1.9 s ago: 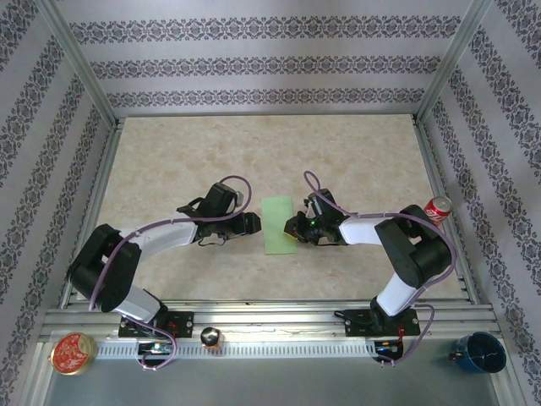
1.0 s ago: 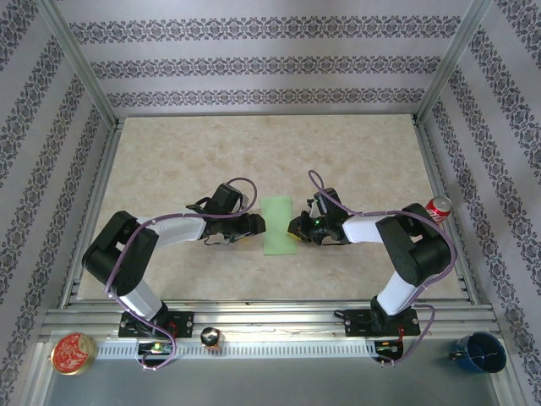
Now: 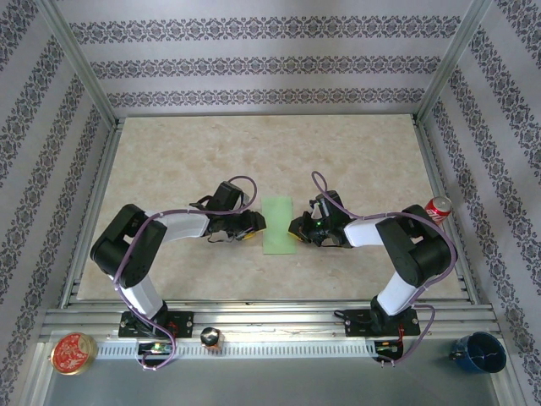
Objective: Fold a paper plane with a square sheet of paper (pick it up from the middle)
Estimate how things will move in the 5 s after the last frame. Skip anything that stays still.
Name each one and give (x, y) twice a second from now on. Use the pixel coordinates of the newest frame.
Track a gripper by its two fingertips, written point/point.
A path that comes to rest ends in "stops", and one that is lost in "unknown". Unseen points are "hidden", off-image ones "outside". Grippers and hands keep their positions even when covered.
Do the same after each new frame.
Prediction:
light green folded paper: (278, 224) (278, 224) (278, 224) (278, 224) (279, 224) (279, 224) (281, 223) (280, 223) (274, 221) (267, 217) (267, 217)
robot's left gripper: (256, 232)/(265, 228) (259, 231)/(267, 227) (263, 232)/(269, 228) (263, 231)/(269, 227) (265, 227)/(270, 224) (265, 225)/(271, 221) (265, 221)/(271, 217) (267, 221)/(268, 220) (260, 221)/(260, 221) (255, 219)/(255, 219) (255, 219)/(255, 219)
robot's right gripper: (287, 231)/(289, 232) (287, 231)/(289, 232) (287, 231)/(289, 232) (287, 231)/(289, 232) (287, 231)/(289, 232) (287, 231)/(289, 232) (287, 230)/(289, 232) (287, 230)/(289, 232) (283, 223)/(289, 225) (262, 250)/(270, 240) (258, 247)/(266, 234)

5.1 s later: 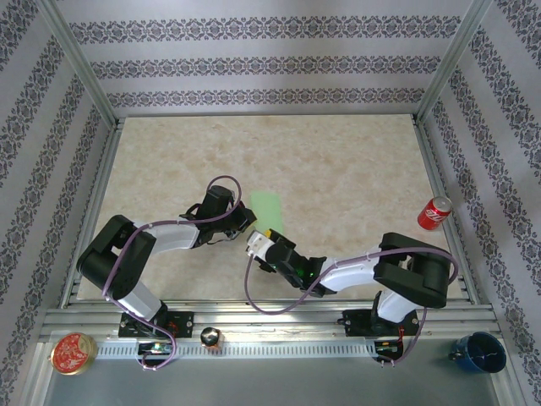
light green folded paper: (267, 217) (267, 217) (266, 215) (265, 216) (263, 222) (261, 226) stops
robot's left gripper: (255, 219)/(255, 219) (255, 220)/(255, 219) (253, 221)/(257, 217) (244, 201)/(251, 196) (265, 198)/(269, 196) (262, 214)/(265, 213) (261, 217)/(263, 216) stops
robot's right gripper: (258, 245)/(266, 234) (261, 241)/(265, 236) (263, 236)/(263, 235) (264, 237)/(265, 237) (261, 242)/(261, 242) (258, 246)/(259, 246) (262, 238)/(263, 238) (266, 239)/(266, 239) stops

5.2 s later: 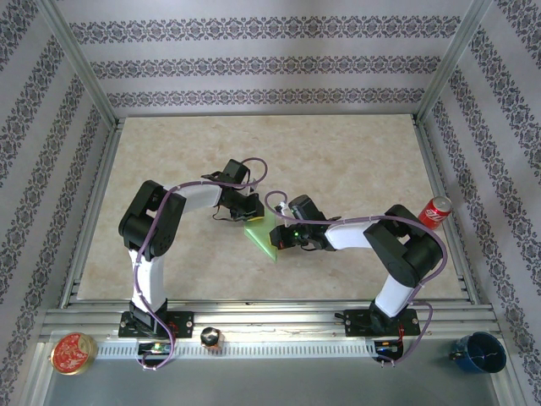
robot's left gripper: (260, 217)/(263, 217) (260, 217)/(263, 217) (261, 217)/(263, 217) (255, 215)/(263, 213) (255, 222)/(255, 222) (261, 227)/(261, 227) (261, 234)/(261, 233) stops
robot's right gripper: (270, 239)/(270, 239) (269, 237)/(269, 237) (269, 239)/(270, 238) (269, 239)/(270, 238) (270, 237)/(270, 237) (270, 236)/(270, 236) (270, 236)/(270, 236) (270, 236)/(270, 236) (272, 224)/(277, 224) (259, 244)/(259, 244) (257, 246)/(258, 246)

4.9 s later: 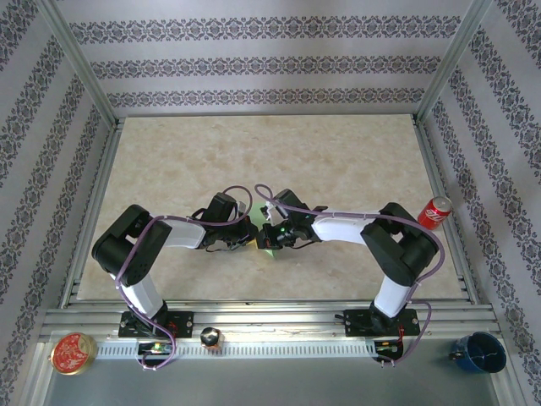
robot's left gripper: (260, 237)/(260, 237) (260, 237)/(260, 237) (260, 237)/(260, 237) (260, 237)/(260, 237) (260, 237)/(260, 237) (258, 236)/(260, 235) (263, 233)/(264, 233) (257, 229)/(258, 229) (250, 225)/(251, 224) (244, 214)/(245, 213) (256, 226)/(258, 226)
robot's right gripper: (257, 246)/(257, 246) (262, 252)/(262, 252) (265, 256)/(266, 256) (276, 264)/(277, 264) (262, 244)/(262, 244) (267, 250)/(267, 250) stops

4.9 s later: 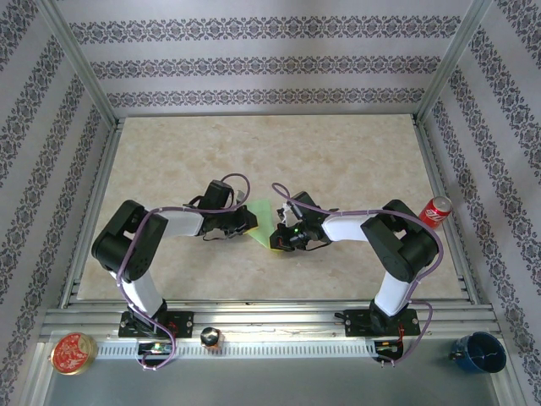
robot's left gripper: (257, 226)/(258, 225) (255, 229)/(255, 228) (255, 229)/(255, 229) (255, 229)/(255, 229) (255, 229)/(255, 229) (255, 229)/(255, 229) (254, 229)/(254, 229) (253, 230)/(253, 230) (249, 234)/(249, 233) (244, 227)/(249, 224) (238, 226)/(244, 223)
robot's right gripper: (270, 247)/(270, 248) (264, 241)/(265, 241) (255, 241)/(255, 242) (261, 246)/(261, 246) (257, 241)/(257, 241) (275, 253)/(275, 253) (269, 235)/(271, 236) (267, 239)/(269, 239) (272, 237)/(274, 238) (267, 233)/(272, 235) (264, 232)/(267, 233)

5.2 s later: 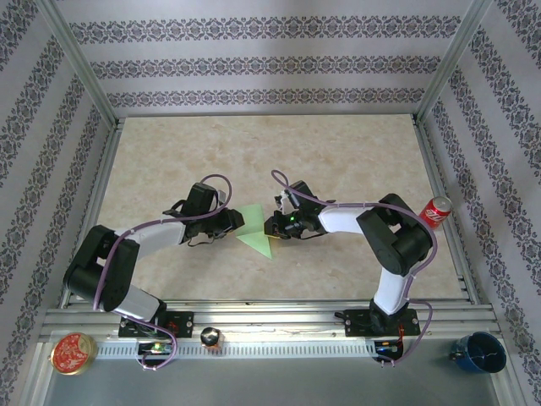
robot's left gripper: (237, 227)/(243, 223) (235, 224)/(241, 220) (233, 226)/(241, 221) (232, 227)/(241, 220) (235, 228)/(243, 220) (236, 228)/(245, 221) (240, 226)/(247, 218) (244, 220)/(247, 217) (244, 216)/(244, 216) (240, 218)/(240, 217) (237, 215)/(237, 215)
robot's right gripper: (264, 233)/(267, 233) (263, 232)/(264, 232) (264, 230)/(264, 231) (266, 228)/(267, 228) (265, 224)/(265, 224) (265, 224)/(265, 225) (264, 222)/(264, 223) (265, 225)/(265, 225) (267, 229)/(269, 231) (276, 226)/(281, 229) (282, 225)/(292, 222)

